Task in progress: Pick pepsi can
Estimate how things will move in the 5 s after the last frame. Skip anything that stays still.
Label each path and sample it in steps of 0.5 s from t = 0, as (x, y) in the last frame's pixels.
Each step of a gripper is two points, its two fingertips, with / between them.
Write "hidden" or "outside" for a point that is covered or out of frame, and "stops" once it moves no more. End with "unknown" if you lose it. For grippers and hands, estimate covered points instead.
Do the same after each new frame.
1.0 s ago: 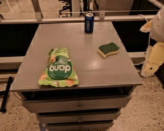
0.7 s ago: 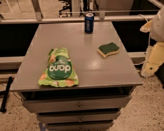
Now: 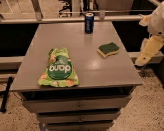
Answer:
robot gripper: (138, 64)/(140, 24) (128, 48)/(136, 17) (116, 38)/(130, 16) (114, 37)/(127, 16) (105, 36)/(119, 17) (95, 34)/(109, 16) (87, 34)/(102, 16) (85, 31)/(98, 17) (83, 28)/(94, 18) (85, 26)/(88, 21) (88, 25)/(90, 20)

